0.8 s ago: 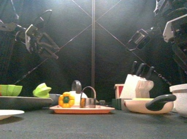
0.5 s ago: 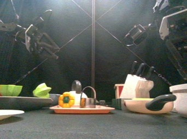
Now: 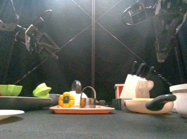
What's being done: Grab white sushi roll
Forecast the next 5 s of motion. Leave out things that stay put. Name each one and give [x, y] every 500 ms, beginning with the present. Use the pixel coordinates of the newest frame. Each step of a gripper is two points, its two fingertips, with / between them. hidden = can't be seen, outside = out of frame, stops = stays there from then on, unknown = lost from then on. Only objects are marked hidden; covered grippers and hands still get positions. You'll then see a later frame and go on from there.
left gripper: [59, 50]/[58, 58] [59, 50]/[58, 58] [59, 50]/[58, 58] [59, 50]/[58, 58] [64, 52]/[61, 61] [67, 54]/[64, 62] stops
right gripper: [159, 55]/[161, 62] [138, 33]/[141, 45] [136, 45]/[142, 55] [137, 58]/[146, 66] [143, 67]/[152, 75] [142, 67]/[151, 75] [139, 64]/[149, 72] [145, 66]/[156, 73] [159, 69]/[172, 77] [161, 72]/[175, 81] [161, 76]/[176, 84]

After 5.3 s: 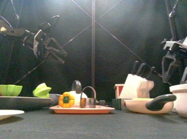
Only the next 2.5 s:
right gripper: [165, 83]/[181, 90] [167, 91]/[184, 98] [168, 97]/[185, 103] [166, 97]/[184, 104] [168, 100]/[182, 106] [170, 102]/[180, 107]

